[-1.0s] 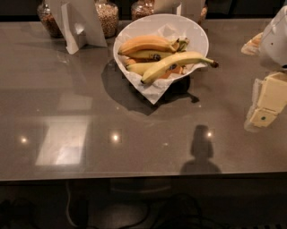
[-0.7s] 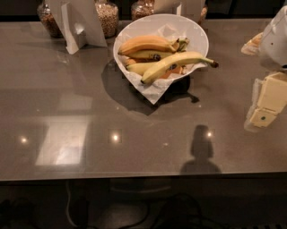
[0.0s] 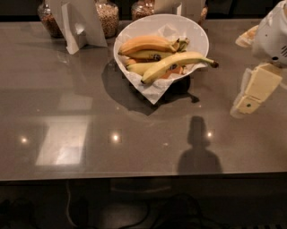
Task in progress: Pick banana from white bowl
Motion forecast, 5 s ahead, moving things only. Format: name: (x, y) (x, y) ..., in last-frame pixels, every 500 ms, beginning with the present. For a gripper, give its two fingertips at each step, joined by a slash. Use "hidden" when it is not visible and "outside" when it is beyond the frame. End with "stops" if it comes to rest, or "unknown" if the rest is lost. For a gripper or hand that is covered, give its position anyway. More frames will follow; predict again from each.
robot gripper: (236, 115)/(238, 42) (219, 95)/(226, 32) (205, 75)/(214, 27) (197, 68)/(204, 30) (188, 62)/(195, 32) (184, 64)/(189, 36) (180, 65)/(183, 40) (175, 67)/(177, 44) (171, 70)/(172, 47) (171, 72)/(172, 50) (170, 74)/(171, 54)

